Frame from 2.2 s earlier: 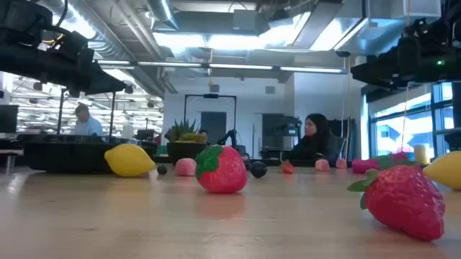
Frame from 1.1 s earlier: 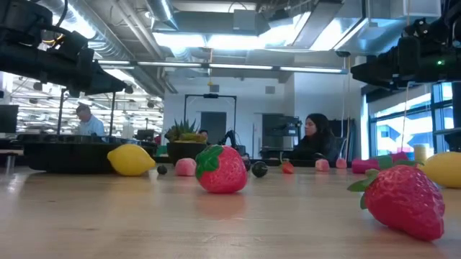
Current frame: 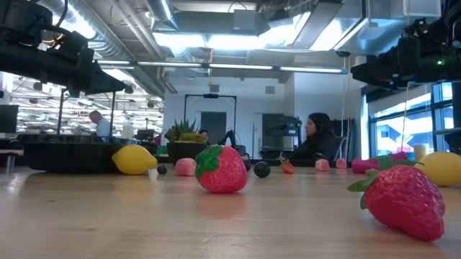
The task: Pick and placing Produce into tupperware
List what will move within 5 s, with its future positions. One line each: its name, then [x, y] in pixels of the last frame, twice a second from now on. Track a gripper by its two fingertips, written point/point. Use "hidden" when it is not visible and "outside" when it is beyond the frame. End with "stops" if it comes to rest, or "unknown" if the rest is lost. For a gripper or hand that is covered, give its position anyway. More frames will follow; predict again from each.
robot's left gripper: [123, 90]/[124, 89] [123, 90]/[124, 89] [123, 90]/[124, 89] [124, 89]/[124, 89] [123, 89]/[124, 89] [123, 88]/[126, 85] [121, 89]/[127, 84] [127, 80]/[128, 73] [119, 12]/outside [147, 24]/[131, 8] [154, 26]/[149, 10]
robot's right gripper: [349, 71]/[350, 76] [349, 71]/[350, 76] [349, 71]/[350, 76] [349, 71]/[350, 76] [349, 69]/[350, 77] [349, 70]/[350, 78] [349, 70]/[350, 78] [349, 73]/[350, 80] [349, 67]/[351, 75] [350, 61]/[351, 69] [350, 61]/[351, 69]

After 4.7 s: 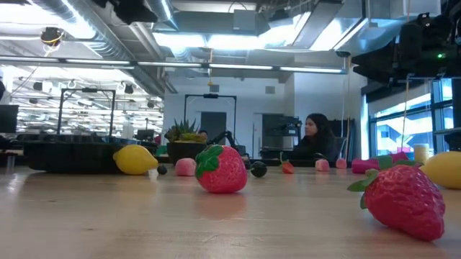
red toy strawberry: hidden hidden hidden hidden hidden hidden hidden [13, 113] [144, 105] [136, 120] hidden
robot's left gripper: [156, 22]/[143, 7] [131, 35]/[137, 15] [18, 68]/[44, 66] outside outside outside outside outside [166, 113]/[175, 102] [132, 130]/[141, 129] [129, 130]/[141, 130]
robot's right gripper: [350, 61]/[351, 69] [350, 62]/[351, 69] [350, 64]/[351, 72] [349, 65]/[351, 74] [349, 66]/[350, 76] [349, 67]/[350, 76] [349, 72]/[350, 80] stops

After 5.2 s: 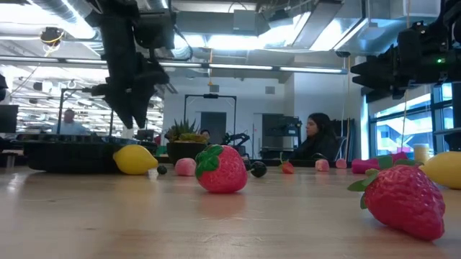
robot's left gripper: [131, 128]/[141, 127] [160, 105]/[163, 100] [158, 104]/[161, 91] [174, 99]/[171, 93] [166, 121]/[160, 119] [146, 156]/[134, 161] [136, 163]/[123, 169] [135, 163]/[126, 168] [139, 162]/[132, 167] [135, 175]/[129, 180] [135, 173]/[131, 178]

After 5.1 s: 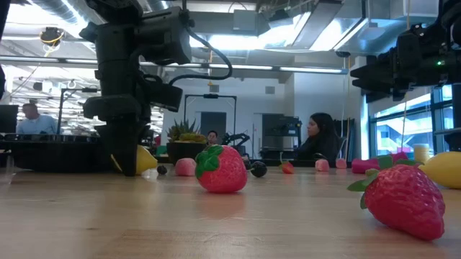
yellow toy lemon: [134, 160] [125, 120] [73, 106] hidden hidden hidden hidden hidden hidden hidden hidden
robot's left gripper: [137, 170]/[133, 174] [112, 125]/[110, 127] [66, 115]/[68, 119] [50, 133]/[51, 141] [88, 120]/[89, 129] [152, 118]/[148, 118] [139, 148]/[128, 152] [129, 161]/[116, 167] [127, 160]/[118, 168] [131, 162]/[121, 167] [123, 169]/[114, 174]

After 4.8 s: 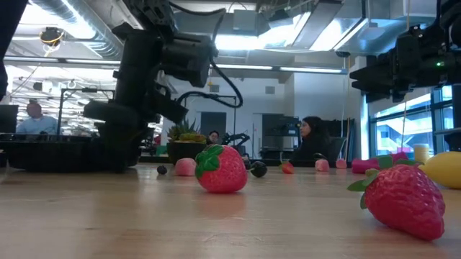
small dark berry: [120, 166] [118, 166] [128, 158] [114, 104] [89, 94] hidden hidden hidden hidden hidden hidden
robot's left gripper: [126, 165]/[116, 171] [118, 170]/[113, 173] [130, 162]/[126, 161] [114, 108]/[112, 107] [88, 98]/[88, 98] [67, 131]/[68, 133] [65, 127]/[68, 128] [87, 76]/[71, 59] [46, 68]/[12, 27] outside outside

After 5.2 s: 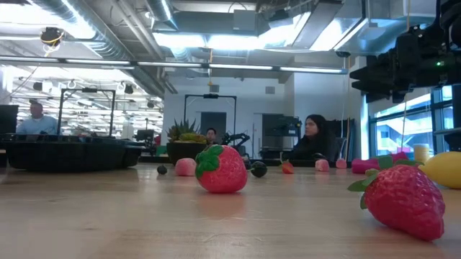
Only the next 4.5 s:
robot's left gripper: outside outside outside outside outside outside outside outside [72, 115]/[73, 114] [66, 124]/[69, 126]

